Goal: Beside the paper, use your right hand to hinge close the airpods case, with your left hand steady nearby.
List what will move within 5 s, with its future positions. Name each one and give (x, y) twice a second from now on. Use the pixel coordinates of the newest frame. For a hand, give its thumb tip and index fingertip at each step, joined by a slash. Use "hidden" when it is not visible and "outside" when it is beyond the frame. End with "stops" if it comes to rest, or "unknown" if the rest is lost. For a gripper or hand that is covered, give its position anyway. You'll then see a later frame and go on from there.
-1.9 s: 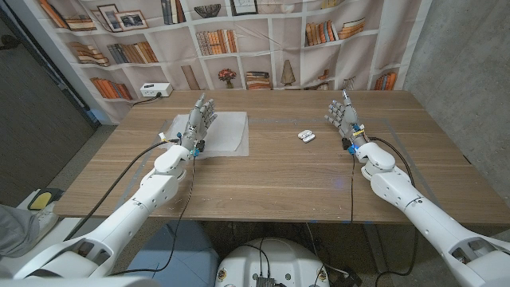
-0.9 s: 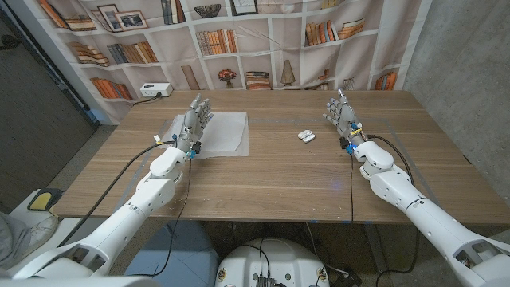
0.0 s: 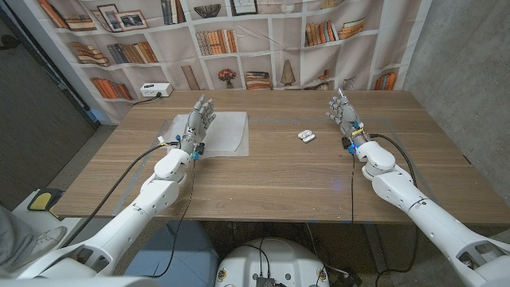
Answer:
right robot hand: (339, 89)/(333, 97) (335, 90)/(333, 97) (331, 92)/(332, 98) (325, 96)/(333, 98) (321, 99)/(333, 98) (318, 101)/(334, 97) (315, 103)/(334, 97) (310, 105)/(330, 97) (305, 108)/(325, 97) (303, 111)/(323, 97) (301, 114)/(321, 97)

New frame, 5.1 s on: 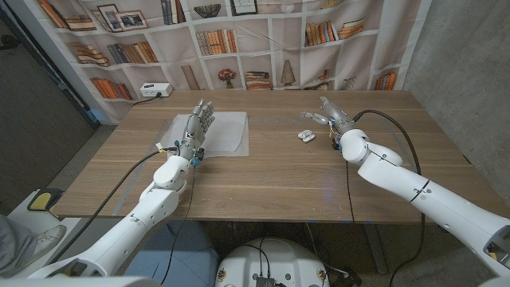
right robot hand: (300, 114)/(321, 97) (300, 115)/(321, 98) (298, 117)/(320, 98) (296, 118)/(319, 99) (296, 121)/(318, 101) (297, 124)/(318, 103) (297, 126)/(318, 105) (298, 128)/(319, 108) (297, 129)/(318, 109) (296, 130)/(317, 110) (294, 131)/(314, 110)

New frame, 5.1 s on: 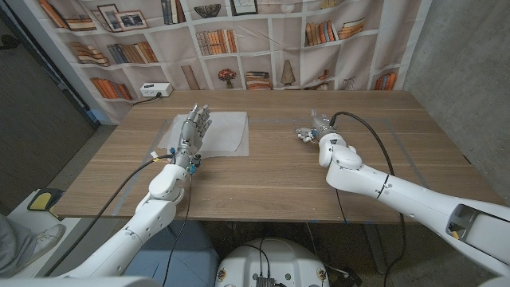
right robot hand: (294, 131)/(313, 110) (293, 131)/(312, 109) (292, 132)/(312, 110) (293, 134)/(311, 112) (294, 135)/(312, 114) (294, 136)/(312, 115) (294, 137)/(311, 116) (293, 138)/(310, 116) (294, 139)/(309, 116) stops

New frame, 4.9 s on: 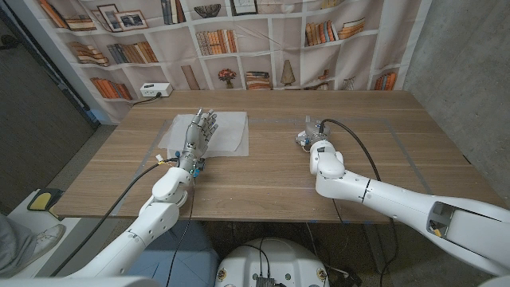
white AirPods case: (306, 136) (305, 136) (304, 137) (303, 137) (302, 137) (302, 132) (302, 128) (300, 123) (297, 119) (292, 114) (286, 109)
left robot hand: (201, 109)/(212, 110) (200, 108)/(211, 109) (199, 109)/(210, 110) (198, 110)/(210, 111) (197, 111)/(209, 112) (199, 111)/(211, 112) (201, 111)/(213, 112) (204, 110)/(216, 112) (208, 110)/(219, 111) (212, 109)/(224, 111) (216, 109)/(231, 112)
right robot hand: (296, 140)/(308, 116) (300, 141)/(307, 116) (300, 142)/(305, 116) (300, 142)/(304, 116) (300, 143)/(302, 116) (299, 137)/(304, 111) (298, 132)/(305, 106) (296, 127)/(305, 102) (292, 122)/(302, 99) (287, 117)/(296, 94) (281, 113)/(290, 88)

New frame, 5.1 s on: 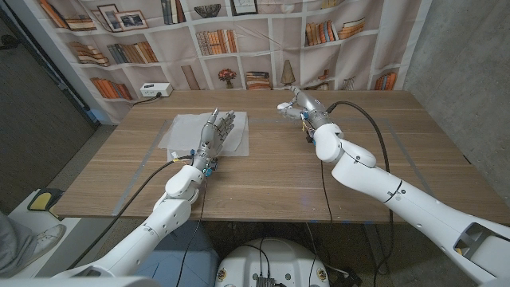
white AirPods case: (284, 108) (280, 104) (275, 101) (272, 101) (269, 102) (266, 103) (264, 103) (265, 105) stops
left robot hand: (217, 109)/(232, 112) (225, 108)/(241, 112) (233, 108)/(249, 112) (240, 108)/(257, 113) (243, 106)/(263, 114) (245, 107)/(268, 115) stops
right robot hand: (280, 112)/(288, 87) (276, 108)/(284, 82) (272, 105)/(281, 80) (268, 105)/(278, 80) (265, 107)/(275, 80) (262, 107)/(271, 81) (261, 109)/(268, 81) (262, 110)/(269, 83) (262, 111)/(269, 84) stops

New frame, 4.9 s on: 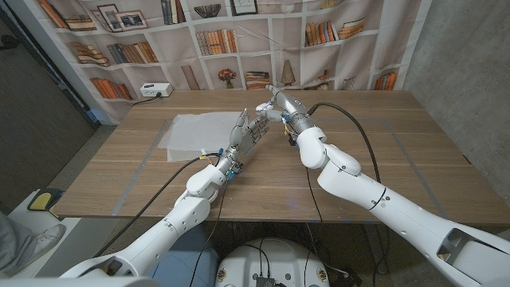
white AirPods case: (264, 108) (263, 109) (262, 109) (264, 110) (265, 111) (267, 112) (269, 113) (269, 115) (271, 116) stops
left robot hand: (246, 108)/(268, 116) (248, 109)/(268, 116) (249, 109)/(269, 117) (251, 110)/(270, 117) (253, 111)/(271, 118) (253, 112)/(273, 119) (254, 111)/(274, 119) (255, 111)/(275, 119) stops
right robot hand: (259, 112)/(266, 86) (258, 113)/(265, 87) (258, 113)/(265, 87) (259, 114)/(267, 89) (261, 115)/(269, 90) (263, 116)/(271, 92) (265, 116)/(273, 92) (265, 116)/(273, 94) (266, 117)/(275, 96) (267, 117)/(276, 97) (268, 117)/(278, 98)

